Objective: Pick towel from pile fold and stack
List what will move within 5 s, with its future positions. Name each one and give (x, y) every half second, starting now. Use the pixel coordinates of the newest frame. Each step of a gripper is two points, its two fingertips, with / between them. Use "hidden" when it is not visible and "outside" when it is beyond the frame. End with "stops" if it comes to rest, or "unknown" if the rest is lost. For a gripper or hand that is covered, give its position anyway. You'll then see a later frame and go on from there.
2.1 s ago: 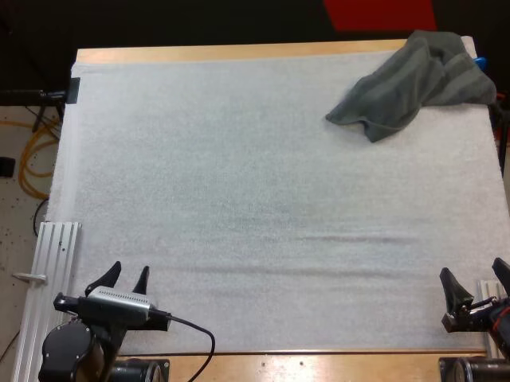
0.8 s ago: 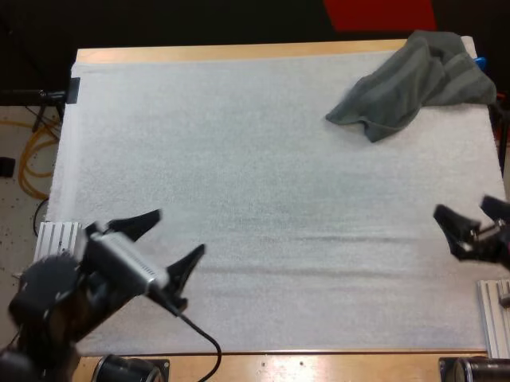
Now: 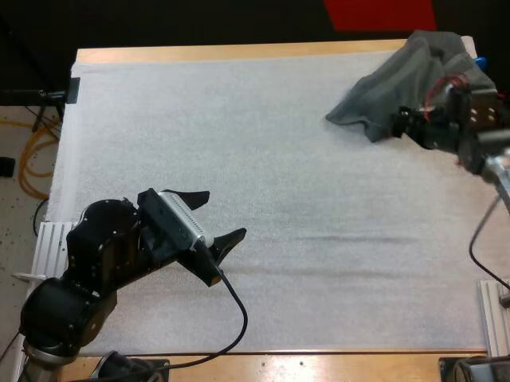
dark gray towel: (387, 92) (387, 91) (384, 86) (365, 141) (346, 196) (327, 251) (305, 270) (284, 290) (283, 288) (283, 285) (292, 215)
robot's left gripper: (210, 201)/(244, 230) (210, 201)/(244, 229) (210, 201)/(244, 229) (208, 203)/(241, 232) (186, 238)/(220, 270) (185, 242)/(219, 274) (185, 242)/(219, 274) (186, 244)/(219, 274) (183, 262)/(216, 289) stops
robot's right gripper: (391, 122)/(429, 120) (369, 111)/(398, 124) (381, 103)/(381, 103) (425, 44)/(426, 43) (397, 140)/(398, 140) (316, 236)/(317, 235) (263, 292)/(284, 258) (298, 234)/(323, 214) (308, 248)/(328, 232) (309, 229)/(310, 228) (315, 136)/(316, 136)

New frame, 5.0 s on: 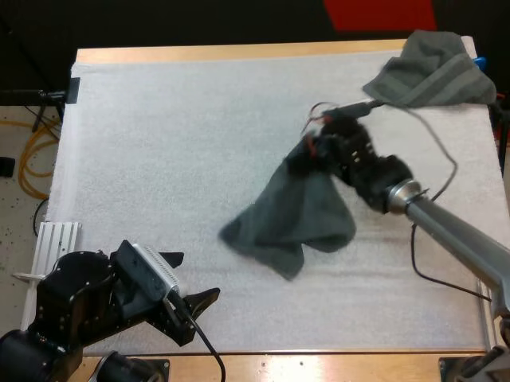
dark gray towel: (292, 215) (331, 180) (330, 180) (330, 180) (331, 180) (333, 185) (339, 195) (340, 196) (344, 194) (347, 192) (319, 238)
robot's left gripper: (183, 262)/(216, 289) (183, 262)/(216, 289) (183, 262)/(216, 289) (183, 262)/(216, 289) (183, 262)/(216, 289) (195, 245)/(229, 269) (259, 214)/(290, 230) (264, 221)/(296, 233) (281, 237)/(291, 244) (294, 213)/(295, 213) (267, 214)/(267, 214)
robot's right gripper: (315, 136)/(316, 136) (397, 110)/(401, 109) (386, 136)/(424, 127) (386, 211)/(419, 208) (360, 207)/(384, 216) (377, 219)/(378, 219) (391, 229)/(391, 229) (391, 230)/(391, 230) (391, 230)/(391, 230) (392, 217)/(392, 217) (378, 206)/(379, 206)

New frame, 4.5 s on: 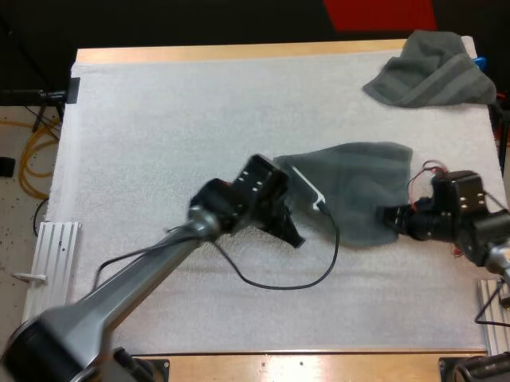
dark gray towel: (347, 192) (319, 238) (303, 257) (306, 236) (306, 228) (307, 221) stops
robot's left gripper: (294, 213)/(295, 213) (267, 214)/(267, 214) (238, 252)/(239, 252) (250, 176)/(251, 176) (257, 167)/(258, 167) (243, 138)/(263, 146) (205, 173)/(231, 186) (180, 247)/(216, 257) (190, 267)/(223, 276) (195, 265)/(227, 273) (198, 261)/(231, 268)
robot's right gripper: (392, 217)/(392, 217) (378, 206)/(379, 206) (360, 266)/(360, 266) (347, 194)/(347, 194) (348, 180)/(354, 181) (339, 145)/(369, 139) (381, 185)/(418, 173) (408, 247)/(448, 236) (384, 281)/(417, 279) (357, 271)/(383, 274) (372, 278)/(372, 278)

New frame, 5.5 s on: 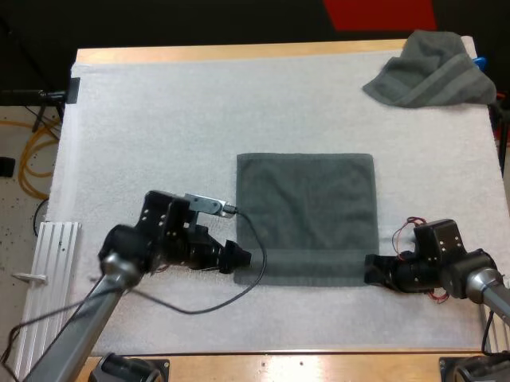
dark gray towel: (308, 220) (308, 220) (308, 220) (308, 220) (309, 239) (306, 222) (305, 216) stops
robot's left gripper: (222, 249)/(252, 250) (237, 266)/(264, 262) (244, 273)/(269, 267) (255, 273)/(256, 273) (253, 296)/(254, 297) (261, 260)/(262, 260) (249, 218)/(249, 218) (247, 210)/(247, 210) (241, 212)/(253, 206) (237, 174)/(252, 174) (199, 190)/(226, 203)
robot's right gripper: (372, 278)/(373, 278) (372, 278)/(373, 278) (372, 278)/(373, 278) (372, 275)/(372, 275) (383, 274)/(383, 274) (369, 240)/(369, 240) (359, 211)/(359, 211) (366, 201)/(366, 201) (356, 187)/(373, 191) (352, 162)/(377, 156) (375, 158)/(409, 142)

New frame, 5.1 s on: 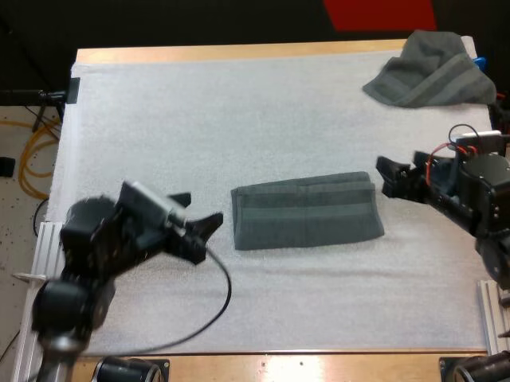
dark gray towel: (306, 213) (306, 213) (306, 213) (321, 212) (345, 210) (370, 209) (354, 212) (342, 214) stops
robot's left gripper: (193, 200)/(221, 214) (179, 238)/(209, 250) (179, 240)/(209, 251) (179, 242)/(209, 253) (179, 247)/(209, 257) (179, 248)/(209, 258) (179, 248)/(209, 258) (179, 249)/(209, 258) (179, 249)/(209, 258) (181, 253)/(211, 261) (185, 221)/(216, 224)
robot's right gripper: (381, 165)/(417, 150) (391, 194)/(429, 180) (377, 203)/(405, 199) (357, 205)/(379, 204) (362, 213)/(368, 212) (436, 195)/(437, 195) (358, 210)/(359, 209) (333, 208)/(336, 207) (311, 224)/(334, 214) (293, 248)/(316, 238) (324, 212)/(353, 191)

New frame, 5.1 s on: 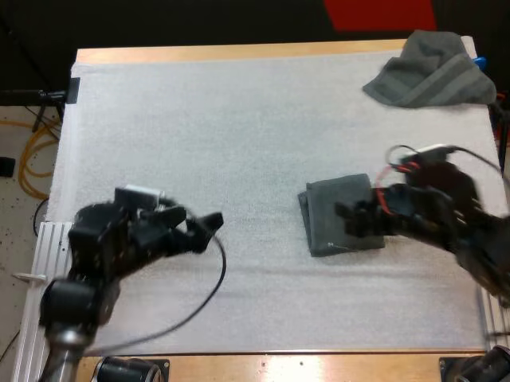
dark gray towel: (342, 216) (342, 216) (342, 216) (343, 216) (345, 215) (319, 210) (244, 199) (159, 192) (144, 196) stops
robot's left gripper: (189, 213)/(220, 212) (260, 204)/(291, 196) (301, 217)/(333, 206) (316, 226)/(347, 211) (328, 229)/(345, 221) (330, 226)/(331, 226) (226, 195)/(227, 195) (137, 188)/(138, 188) (102, 187)/(127, 189) (87, 155)/(117, 154) (84, 141)/(118, 141)
robot's right gripper: (339, 208)/(370, 186) (393, 219)/(434, 192) (407, 253)/(447, 232) (409, 256)/(449, 235) (409, 256)/(449, 235) (411, 254)/(451, 234) (399, 259)/(436, 234) (389, 255)/(424, 229) (371, 251)/(403, 225) (369, 251)/(400, 224) (369, 204)/(403, 184)

